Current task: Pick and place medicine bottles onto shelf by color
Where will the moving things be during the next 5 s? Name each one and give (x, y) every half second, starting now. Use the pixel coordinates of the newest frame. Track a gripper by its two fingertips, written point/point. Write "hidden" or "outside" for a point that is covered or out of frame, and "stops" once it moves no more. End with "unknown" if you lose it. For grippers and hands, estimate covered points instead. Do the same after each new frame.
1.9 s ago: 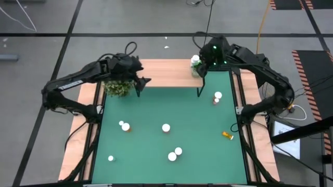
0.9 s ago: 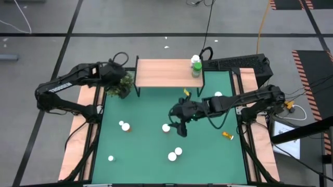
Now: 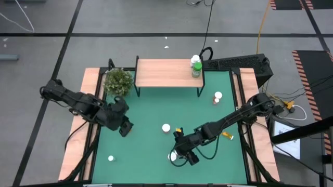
large pink bottle with white cap: (178, 152) (178, 152) (178, 152) (180, 143) (181, 136) (180, 134) (181, 129) (183, 118) (184, 109) (184, 106) (184, 103)
left gripper: (123, 129)/(120, 117) (126, 128)/(124, 115) (135, 121)/(132, 109) (147, 117)/(144, 108) (169, 132)/(169, 123) (175, 139)/(176, 129) (179, 136)/(178, 127) (182, 125)/(181, 115) (184, 116)/(182, 106) (185, 113)/(182, 103) (186, 110)/(183, 100)
right gripper: (180, 157)/(175, 145) (181, 156)/(176, 146) (180, 156)/(176, 148) (182, 147)/(178, 139) (184, 140)/(181, 130) (184, 138)/(180, 129) (183, 133)/(180, 122) (183, 122)/(183, 109) (184, 115)/(185, 102) (183, 110)/(185, 100) (183, 106)/(185, 97)

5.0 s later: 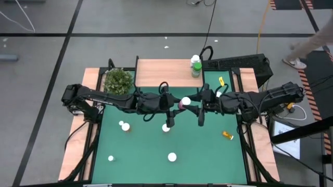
large pink bottle with white cap: (184, 103) (199, 79) (198, 78) stops
left gripper: (186, 110)/(183, 100) (171, 95)/(166, 82) (167, 90)/(163, 78) (163, 85)/(159, 74) (160, 81)/(156, 70) (159, 81)/(155, 71) (165, 86)/(160, 76) (171, 92)/(166, 83) (180, 102)/(175, 93) (185, 100)/(180, 91) (182, 94)/(178, 85)
right gripper: (183, 106)/(185, 97) (196, 81)/(201, 73) (195, 79)/(200, 72) (194, 78)/(200, 72) (193, 77)/(199, 71) (194, 78)/(199, 70) (196, 89)/(200, 81) (199, 102)/(200, 96) (202, 131)/(202, 126) (210, 139)/(209, 134) (210, 131)/(208, 125)

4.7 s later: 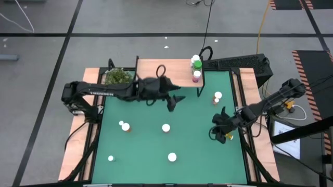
orange bottle with white cap: (166, 128) (166, 128) (166, 128) (166, 128) (166, 128) (166, 128) (166, 128) (166, 128) (166, 128) (166, 124) (170, 99)
left gripper: (186, 97)/(181, 87) (180, 93)/(175, 84) (174, 89)/(170, 80) (168, 85)/(164, 77) (158, 103)/(153, 95) (153, 106)/(150, 95) (143, 104)/(141, 94) (140, 105)/(139, 94) (139, 107)/(138, 97) stops
right gripper: (215, 136)/(213, 130) (206, 127)/(205, 121) (197, 118)/(197, 111) (188, 110)/(189, 102) (173, 106)/(174, 98) (167, 113)/(170, 104) (162, 125)/(165, 115) (164, 133)/(166, 123) (165, 132)/(166, 123) (166, 127)/(167, 119) (169, 102)/(171, 94)

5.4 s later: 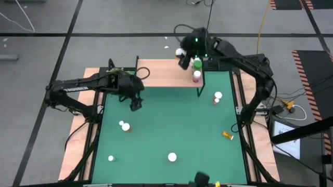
orange bottle with white cap: (180, 54) (178, 58) (177, 61) stops
left gripper: (143, 100)/(140, 90) (143, 94)/(140, 85) (143, 91)/(139, 81) (142, 91)/(138, 81) (142, 91)/(138, 81) (143, 87)/(139, 78) (144, 81)/(139, 72) (143, 80)/(139, 71) (143, 78)/(138, 69) stops
right gripper: (177, 57)/(182, 49) (176, 60)/(181, 54) (175, 62)/(180, 56) (175, 62)/(180, 56) (177, 59)/(184, 51) (193, 58)/(199, 48) (210, 71)/(217, 61) (212, 87)/(218, 79) (213, 97)/(220, 90) stops

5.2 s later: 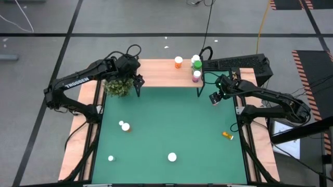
orange bottle with white cap: (217, 97) (216, 92) (201, 60) hidden hidden (180, 67) stops
left gripper: (143, 77)/(138, 68) (143, 77)/(138, 68) (144, 75)/(139, 66) (144, 77)/(139, 68) (144, 78)/(138, 69) (143, 79)/(138, 69) (143, 81)/(139, 71) (147, 80)/(143, 70) (157, 75)/(152, 65) (153, 83)/(149, 72) (147, 94)/(144, 84)
right gripper: (214, 98)/(220, 92) (214, 92)/(221, 86) (201, 60)/(209, 55) (188, 64)/(196, 58) (176, 68)/(183, 62) (176, 68)/(184, 62) (177, 68)/(185, 62) (184, 83)/(190, 73) (198, 115)/(202, 104) (194, 133)/(195, 123) (183, 148)/(183, 137)

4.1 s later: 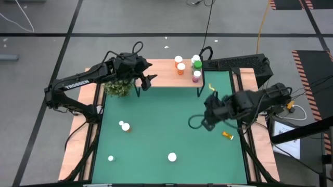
orange bottle with white cap: (172, 157) (172, 157) (172, 157) (172, 156) (171, 151) (170, 146) (174, 108) (179, 77) stops
left gripper: (158, 75)/(152, 64) (152, 86)/(147, 75) (145, 96)/(143, 86) (141, 104)/(139, 95) (141, 104)/(139, 95) (141, 104)/(139, 95) (142, 100)/(140, 90) (142, 95)/(139, 85) (140, 90)/(137, 81) (139, 86)/(135, 77) (139, 85)/(135, 76)
right gripper: (201, 123)/(204, 112) (191, 137)/(192, 127) (180, 152)/(180, 141) (172, 162)/(171, 151) (171, 156)/(170, 146) (171, 150)/(169, 142) (174, 112)/(175, 103) (178, 79)/(182, 71) (180, 78)/(184, 70) (179, 79)/(184, 70) (179, 69)/(181, 59)

